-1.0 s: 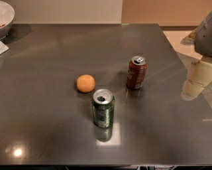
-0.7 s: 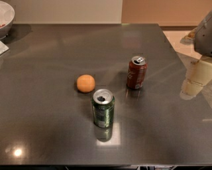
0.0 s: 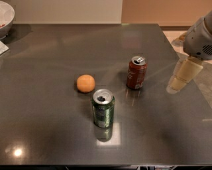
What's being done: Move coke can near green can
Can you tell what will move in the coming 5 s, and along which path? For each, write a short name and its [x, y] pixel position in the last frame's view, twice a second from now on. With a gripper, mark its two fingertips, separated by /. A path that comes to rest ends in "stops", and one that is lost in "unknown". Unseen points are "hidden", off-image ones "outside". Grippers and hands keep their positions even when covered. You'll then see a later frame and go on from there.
red coke can: [136, 73] [136, 73] [136, 73] [136, 73] [136, 73] [137, 73] [137, 75] [132, 83] [128, 91] [127, 97] [126, 103]
robot gripper: [171, 91]/[173, 44] [160, 86]/[165, 45] [150, 82]/[155, 46] [142, 83]/[147, 48] [135, 81]/[139, 53] [134, 78]/[138, 58] [133, 78]/[137, 61] [130, 87]/[132, 67] [126, 96]/[128, 74] [125, 103]/[124, 80] [124, 109]/[121, 87]

